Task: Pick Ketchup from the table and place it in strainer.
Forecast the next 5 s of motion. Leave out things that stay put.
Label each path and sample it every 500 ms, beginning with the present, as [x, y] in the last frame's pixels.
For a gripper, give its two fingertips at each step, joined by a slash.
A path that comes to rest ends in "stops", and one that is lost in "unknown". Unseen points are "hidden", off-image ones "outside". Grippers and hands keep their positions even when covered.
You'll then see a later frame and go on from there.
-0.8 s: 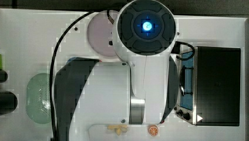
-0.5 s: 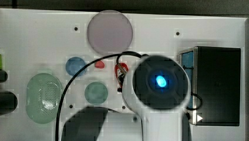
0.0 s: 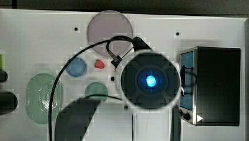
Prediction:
red ketchup bottle: [122, 78] [122, 78] [122, 78] [122, 78] [121, 78] [119, 77] [109, 72] [82, 71] [46, 89] [33, 94] [43, 93]
gripper: [142, 86]/[122, 67] [140, 79]/[120, 74] [136, 74]/[118, 75] [133, 74]/[117, 76] [130, 81]/[118, 83] [130, 78]/[118, 80] [125, 77]/[110, 79] [87, 74]/[71, 76] [47, 92]/[33, 93] [34, 97]/[20, 97] [47, 97]/[29, 94]

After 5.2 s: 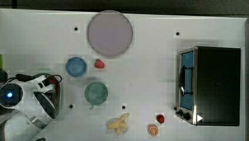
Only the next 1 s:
gripper: [49, 95]/[30, 92] [56, 90]/[36, 83] [84, 75]/[63, 58]

